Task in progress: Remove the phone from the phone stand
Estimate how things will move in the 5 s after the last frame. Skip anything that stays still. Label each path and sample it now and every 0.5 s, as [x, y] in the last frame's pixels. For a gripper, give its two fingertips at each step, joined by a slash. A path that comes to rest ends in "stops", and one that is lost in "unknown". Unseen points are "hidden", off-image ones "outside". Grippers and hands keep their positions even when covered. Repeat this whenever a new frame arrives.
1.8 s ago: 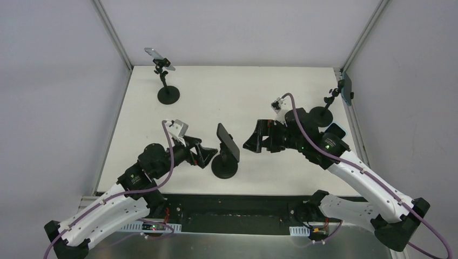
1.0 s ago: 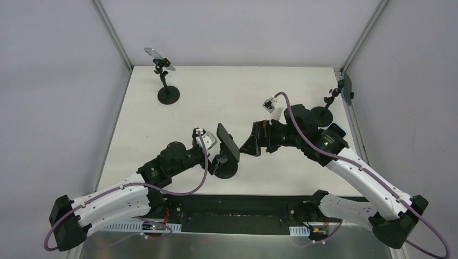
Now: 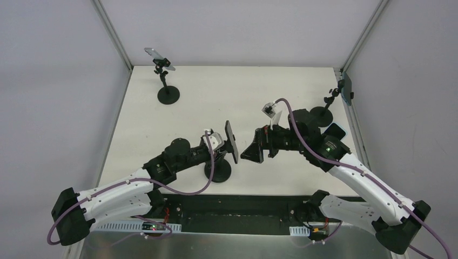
black phone: [232, 142] [231, 148] [231, 153] [232, 156] [233, 159] [233, 162] [234, 163] [233, 157] [233, 146] stops
black round-base phone stand: [220, 162] [219, 166] [218, 170] [219, 173] [219, 176] [220, 178] [221, 180] [224, 175] [228, 163] [228, 159] [228, 159]
robot's left gripper: [228, 148]/[229, 149] [227, 157]/[227, 158] [227, 157]/[227, 158] [226, 157]/[227, 158] [227, 160]/[227, 161] [229, 167]/[229, 167] [226, 155]/[230, 175] [220, 149]/[226, 173] [203, 143]/[217, 160] [202, 140]/[216, 157] [215, 142]/[224, 163]
robot's right gripper: [241, 155]/[253, 147] [229, 148]/[239, 142] [223, 149]/[233, 143] [221, 154]/[232, 146] [222, 155]/[230, 146] [226, 169]/[229, 152] [226, 172]/[229, 154] [226, 166]/[231, 148] [228, 145]/[239, 132] [224, 141]/[241, 126] [243, 134]/[262, 125]

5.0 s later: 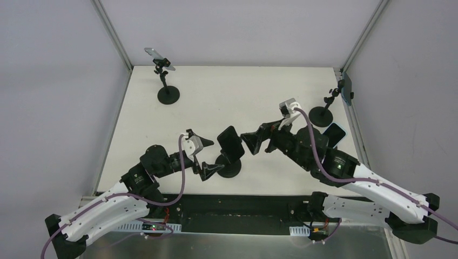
robot's left gripper: [214, 142]/[224, 164] [214, 131]/[225, 152] [221, 133]/[229, 155] [226, 134]/[233, 156] [228, 136]/[234, 156] [230, 141]/[234, 154] [234, 143]/[236, 155] stops
robot's right gripper: [242, 134]/[261, 125] [247, 142]/[266, 137] [244, 147]/[264, 141] [245, 149]/[265, 143] [246, 149]/[266, 144] [246, 149]/[266, 144] [247, 150]/[267, 144] [239, 148]/[258, 140] [226, 144]/[246, 136] [221, 145]/[240, 136] [225, 143]/[240, 136]

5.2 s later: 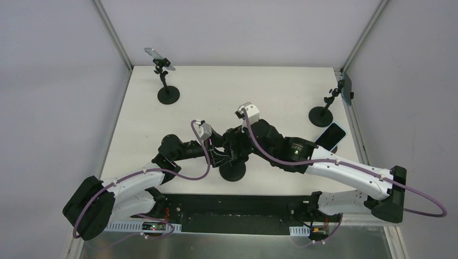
robot's right gripper: [225, 144]/[241, 136] [229, 145]/[243, 137] [230, 147]/[242, 137] [244, 138]/[244, 138] [234, 145]/[251, 134] [220, 141]/[240, 133] [221, 141]/[241, 135] [224, 145]/[239, 138] [224, 142]/[239, 133] stops

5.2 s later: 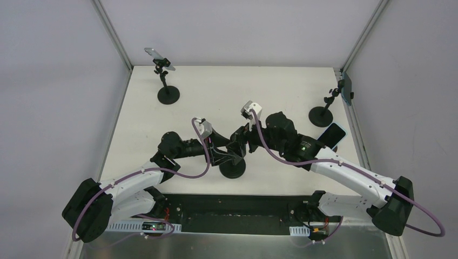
robot's left gripper: [234, 145]/[236, 156] [234, 146]/[236, 157] [235, 138]/[238, 156] [237, 135]/[240, 153] [241, 137]/[243, 154] [242, 142]/[243, 152] [244, 142]/[244, 153] [245, 140]/[246, 151] [246, 142]/[247, 153] [247, 146]/[248, 158] [248, 149]/[248, 162]
robot's right gripper: [228, 144]/[239, 133] [231, 147]/[240, 135] [230, 140]/[242, 130] [230, 138]/[243, 130] [227, 143]/[239, 134] [229, 143]/[241, 135] [231, 142]/[243, 133] [233, 138]/[244, 128] [235, 140]/[245, 130] [239, 145]/[247, 135] [241, 149]/[247, 138]

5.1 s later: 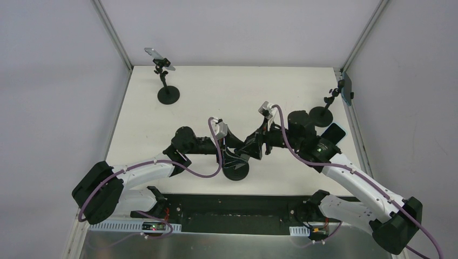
robot's right gripper: [241, 148]/[247, 139] [235, 140]/[250, 133] [233, 137]/[250, 133] [231, 142]/[245, 137] [232, 136]/[245, 130] [230, 132]/[241, 124] [237, 140]/[245, 130] [238, 141]/[246, 133] [241, 141]/[250, 133] [245, 139]/[255, 131] [241, 143]/[250, 133]

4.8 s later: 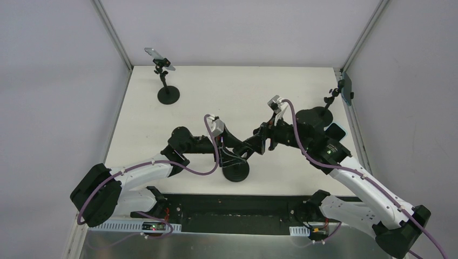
black phone: [250, 146] [248, 150] [247, 153] [247, 154] [246, 166] [253, 157] [263, 145] stops
black round-base phone stand: [238, 162] [236, 166] [237, 168] [237, 167] [235, 162] [224, 151] [206, 149] [199, 151] [198, 151] [198, 150] [200, 123]
robot's left gripper: [246, 148]/[246, 160] [245, 153]/[244, 165] [245, 155]/[243, 167] [245, 151]/[245, 162] [244, 141]/[245, 151] [225, 129]/[232, 138] [202, 131]/[212, 139] [196, 134]/[206, 142] [195, 134]/[205, 141] [195, 132]/[205, 140] [195, 111]/[206, 116]
robot's right gripper: [244, 141]/[253, 132] [238, 146]/[245, 135] [237, 150]/[243, 138] [235, 149]/[242, 137] [232, 161]/[235, 146] [242, 142]/[253, 132] [253, 135]/[269, 133] [254, 135]/[269, 134] [254, 136]/[269, 136] [254, 136]/[272, 136] [262, 119]/[282, 124]

